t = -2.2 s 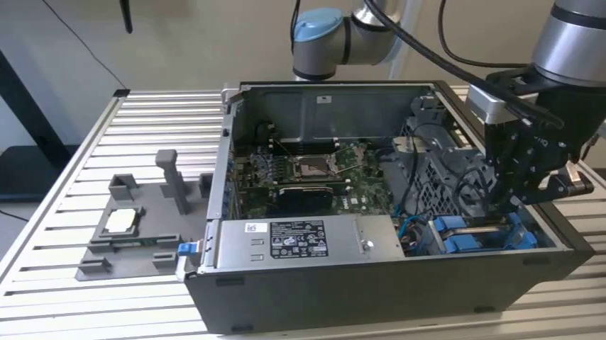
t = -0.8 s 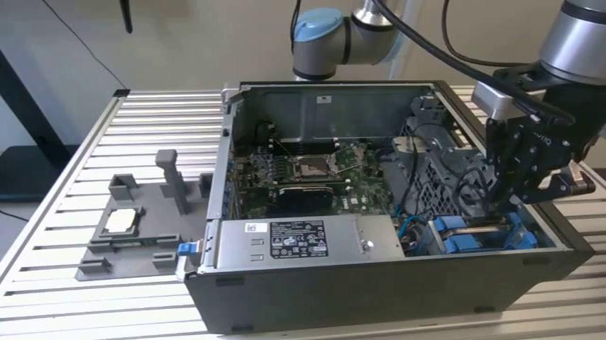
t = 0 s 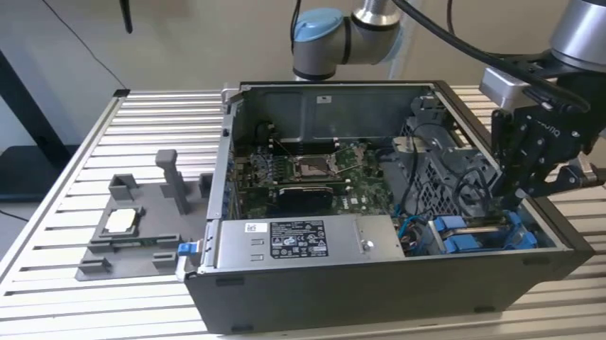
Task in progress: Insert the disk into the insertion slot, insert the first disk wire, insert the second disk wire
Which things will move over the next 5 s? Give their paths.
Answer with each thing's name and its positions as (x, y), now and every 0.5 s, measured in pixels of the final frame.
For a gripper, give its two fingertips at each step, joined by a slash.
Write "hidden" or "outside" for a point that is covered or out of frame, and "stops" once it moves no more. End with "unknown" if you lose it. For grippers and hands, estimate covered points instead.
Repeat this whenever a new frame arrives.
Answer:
gripper: (503, 196)/(511, 206) (505, 192)/(513, 201) (505, 187)/(513, 197) (508, 180)/(516, 190) (512, 176)/(520, 185) (524, 175)/(533, 185) (525, 175)/(533, 185) (524, 174)/(532, 183) stops

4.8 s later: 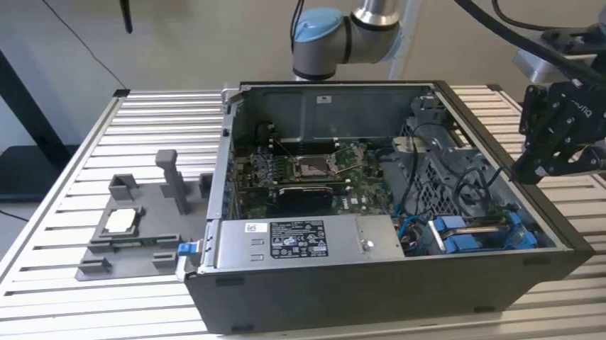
black disk cable: (478, 188) (478, 187) (477, 187) (476, 186) (476, 186) (476, 186) (474, 185) (471, 182) (466, 178) (463, 178) (460, 179)
gripper: (523, 173)/(529, 183) (520, 171)/(526, 181) (518, 169)/(523, 179) (518, 169)/(523, 178) (519, 171)/(521, 175) (519, 171)/(521, 174) (518, 170)/(520, 174) (512, 167)/(514, 171) (504, 163)/(506, 167) (499, 161)/(501, 165) (492, 161)/(494, 165)

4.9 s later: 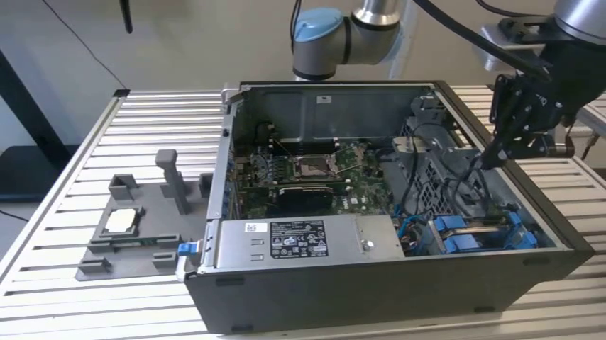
black disk cable: (460, 178) (458, 182) (455, 185) (453, 188) (453, 190) (454, 192) stops
gripper: (494, 161)/(495, 165) (489, 161)/(490, 164) (479, 159)/(480, 163) (472, 163)/(473, 167) (470, 170)/(472, 173) (471, 174)/(472, 177) (473, 182)/(474, 186) (474, 186)/(476, 190) (476, 187)/(478, 191) (481, 189)/(482, 193) (485, 192)/(487, 195)

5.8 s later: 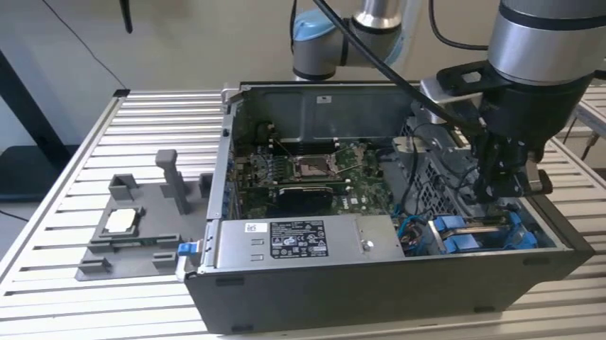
gripper: (487, 195)/(488, 199) (488, 198)/(490, 201) (490, 202)/(492, 205) (488, 203)/(490, 207) (486, 204)/(488, 208) (488, 205)/(490, 208) (488, 205)/(490, 208) (488, 205)/(490, 209) (487, 207)/(489, 211) stops

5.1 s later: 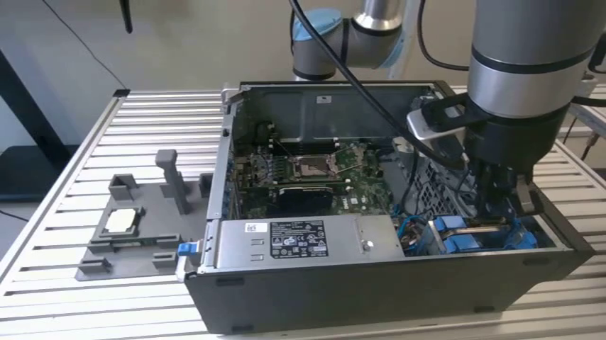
gripper: (488, 210)/(490, 214) (488, 211)/(490, 215) (488, 212)/(490, 215) (488, 213)/(490, 216) (487, 214)/(489, 218) (485, 218)/(487, 221) (484, 209)/(491, 222) (488, 202)/(495, 215) (485, 201)/(492, 215) (480, 201)/(487, 214) (484, 193)/(491, 207)

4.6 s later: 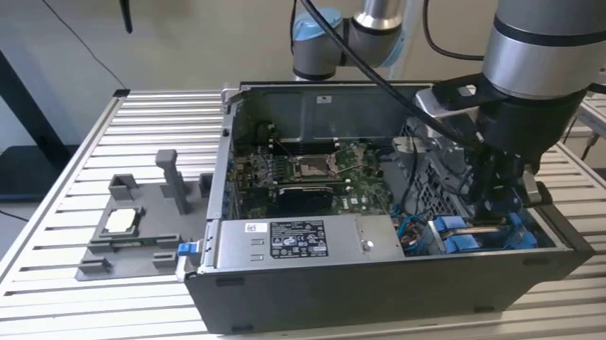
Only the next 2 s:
gripper: (480, 200)/(487, 214) (486, 191)/(493, 204) (494, 177)/(502, 191) (499, 171)/(506, 183) (502, 177)/(503, 177)

